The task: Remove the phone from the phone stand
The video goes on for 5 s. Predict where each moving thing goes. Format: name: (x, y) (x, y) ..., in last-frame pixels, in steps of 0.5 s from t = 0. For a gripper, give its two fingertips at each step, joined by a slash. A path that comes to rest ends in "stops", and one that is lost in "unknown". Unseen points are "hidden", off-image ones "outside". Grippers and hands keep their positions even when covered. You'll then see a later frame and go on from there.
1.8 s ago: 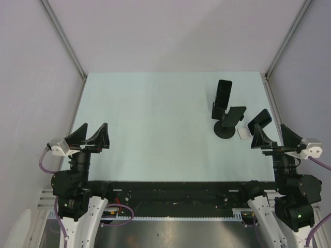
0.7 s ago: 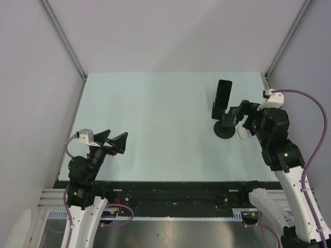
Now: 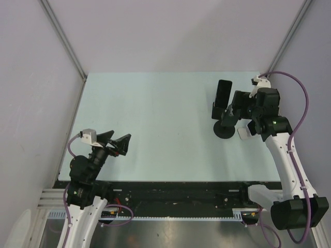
black phone: (232, 116) (230, 116) (229, 116) (228, 116) (207, 122) (185, 128) (167, 136) stops
black round-base phone stand: (226, 126) (225, 126) (224, 126) (224, 126) (203, 129) (181, 134) (166, 142) (165, 142) (165, 142) (164, 144) (163, 146)
robot's left gripper: (114, 131)/(129, 134) (114, 131)/(129, 134) (114, 131)/(129, 134) (114, 131)/(130, 134) (119, 130)/(134, 132) (139, 125)/(153, 134) (153, 129)/(165, 139) (154, 134)/(165, 143) (161, 137)/(166, 141) (161, 140)/(163, 141) (159, 141)/(161, 142)
robot's right gripper: (230, 107)/(249, 109) (223, 105)/(242, 106) (227, 102)/(247, 107) (222, 107)/(241, 112) (218, 111)/(233, 113) (179, 123)/(191, 117) (162, 132)/(172, 123) (161, 132)/(172, 123) (160, 132)/(171, 123) (159, 133)/(170, 124) (161, 135)/(170, 125)

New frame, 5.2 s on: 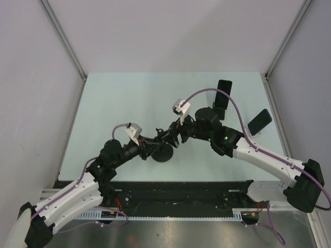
black phone: (169, 135) (172, 134) (177, 135) (180, 138) (186, 130) (185, 119) (182, 113) (177, 105) (146, 91) (132, 92) (133, 99)
black round-base phone stand: (162, 147) (163, 147) (158, 143) stops
robot's left gripper: (158, 140)/(159, 142) (159, 140)/(161, 142) (146, 132)/(155, 136) (137, 127)/(152, 133) (149, 116)/(163, 130) (170, 112)/(181, 128) (183, 116)/(184, 116) (176, 109)/(176, 109) (143, 90)/(143, 90) (131, 96)/(131, 96) (130, 102)/(132, 100)
robot's right gripper: (163, 137)/(172, 125) (166, 138)/(174, 126) (169, 141)/(176, 127) (177, 137)/(186, 125) (186, 120)/(199, 115) (185, 109)/(198, 108) (180, 107)/(193, 106) (179, 105)/(194, 102) (194, 104)/(211, 99) (198, 111)/(216, 107) (200, 116)/(218, 112)

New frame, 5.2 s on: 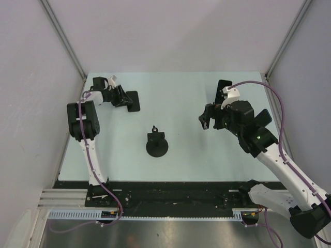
black round-base phone stand: (157, 143) (157, 143) (157, 143) (157, 143) (157, 143) (157, 143) (157, 142) (152, 139) (116, 132) (95, 135) (86, 136)
robot's left gripper: (128, 104)/(133, 102) (125, 103)/(135, 98) (129, 100)/(139, 96) (129, 101)/(140, 96) (130, 96)/(146, 94) (140, 126)/(155, 128) (143, 134)/(154, 136) (146, 133)/(146, 133) (104, 127)/(104, 127) (76, 133)/(76, 133) (66, 135)/(82, 125)

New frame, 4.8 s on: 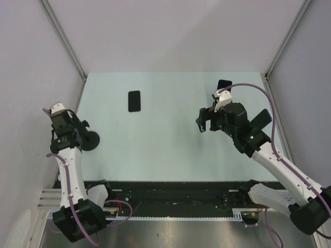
black phone: (223, 94) (223, 94) (223, 94) (223, 94) (223, 94) (223, 94) (223, 93) (221, 86) (205, 96) (194, 108) (193, 110)
robot's left gripper: (71, 134)/(80, 128) (58, 116)/(78, 106) (110, 92)/(130, 92) (145, 121)/(161, 125) (147, 126)/(162, 130) (149, 126)/(164, 130) (151, 127)/(166, 132) (154, 126)/(169, 131) (165, 118)/(178, 122) (179, 119)/(189, 124) (188, 123)/(188, 123)
robot's right gripper: (197, 120)/(214, 114) (203, 116)/(222, 112) (221, 105)/(240, 108) (222, 94)/(239, 97) (218, 85)/(234, 88) (217, 89)/(233, 91) (217, 89)/(230, 91) (217, 81)/(231, 82) (201, 90)/(215, 93) (189, 104)/(201, 107) (189, 105)/(201, 108)

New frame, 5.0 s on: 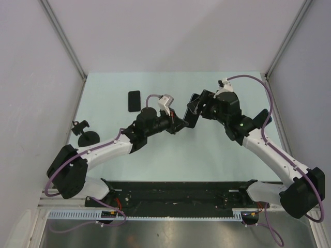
black phone: (193, 111) (170, 98) (134, 95) (121, 98) (123, 98) (123, 100) (122, 101) (122, 102) (123, 102) stops
robot's left gripper: (188, 123)/(188, 123) (169, 110)/(169, 110) (136, 104)/(136, 104) (121, 106)/(121, 106) (123, 106)/(123, 106) (120, 108)/(122, 107) (117, 109)/(121, 107) (115, 110)/(122, 107) (117, 108)/(125, 105) (120, 108)/(128, 106) (121, 110)/(132, 108)
robot's right gripper: (189, 105)/(201, 108) (199, 100)/(214, 104) (208, 105)/(224, 109) (210, 105)/(227, 109) (211, 105)/(227, 110) stops

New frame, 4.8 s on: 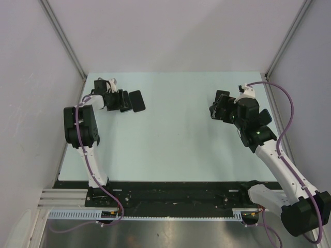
black square-base phone stand: (220, 105) (220, 105) (220, 105) (220, 105) (220, 105) (220, 105) (220, 105) (210, 107) (186, 114) (172, 120) (167, 125)
robot's left gripper: (119, 109)/(129, 106) (142, 111)/(154, 110) (146, 115)/(158, 114) (142, 109)/(154, 108) (142, 109)/(156, 107) (155, 112)/(169, 116) (151, 124)/(165, 129) (152, 123)/(167, 128) (161, 119)/(174, 122) (165, 124)/(174, 124) (167, 124)/(169, 123)
robot's right gripper: (211, 107)/(228, 111) (212, 107)/(229, 111) (213, 107)/(230, 111) (213, 108)/(230, 112) (214, 106)/(231, 111) (217, 99)/(233, 104) (215, 91)/(231, 94) (209, 98)/(222, 99) (179, 100)/(191, 100) (168, 107)/(180, 107) (162, 111)/(175, 111)

